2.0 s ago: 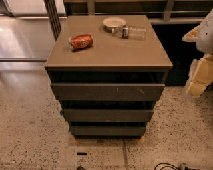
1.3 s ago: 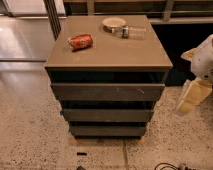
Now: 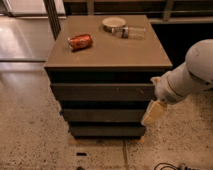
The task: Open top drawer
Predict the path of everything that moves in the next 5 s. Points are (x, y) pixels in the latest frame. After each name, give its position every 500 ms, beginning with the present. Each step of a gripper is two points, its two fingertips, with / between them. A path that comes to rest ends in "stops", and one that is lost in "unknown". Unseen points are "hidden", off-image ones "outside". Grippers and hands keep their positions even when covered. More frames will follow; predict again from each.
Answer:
grey top drawer: (108, 90) (108, 90) (108, 90) (108, 90) (108, 90) (108, 90) (108, 90) (108, 91) (108, 91) (107, 93) (107, 95)
robot gripper: (151, 79)/(144, 124) (143, 81)/(136, 122) (139, 83)/(131, 121) (137, 86)/(127, 121) (136, 87)/(125, 122) (136, 82)/(124, 116) (136, 80)/(124, 115) (136, 80)/(123, 112) (136, 81)/(123, 114) (136, 83)/(123, 117) (136, 85)/(123, 120)

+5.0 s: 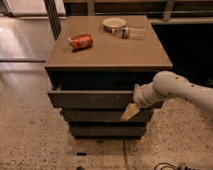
grey top drawer: (107, 95) (107, 96) (107, 99) (107, 102) (107, 103) (107, 106) (107, 107) (107, 108) (107, 109) stops
robot gripper: (136, 85)/(123, 120) (135, 87)/(123, 122) (135, 92)/(124, 128) (135, 98)/(125, 135) (135, 100)/(124, 138) (134, 106)/(125, 144) (134, 107)/(124, 147) (135, 110)/(125, 152) (135, 113)/(126, 155) (135, 114)/(126, 158) (134, 116)/(126, 161)

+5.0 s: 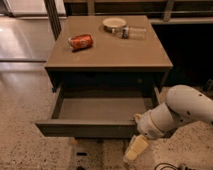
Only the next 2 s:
grey top drawer: (107, 111) (107, 111) (107, 113) (107, 114) (107, 117)
robot gripper: (134, 116)/(126, 161) (134, 117)/(126, 162) (135, 121)/(128, 166) (135, 122)/(129, 167) (134, 127)/(130, 169)

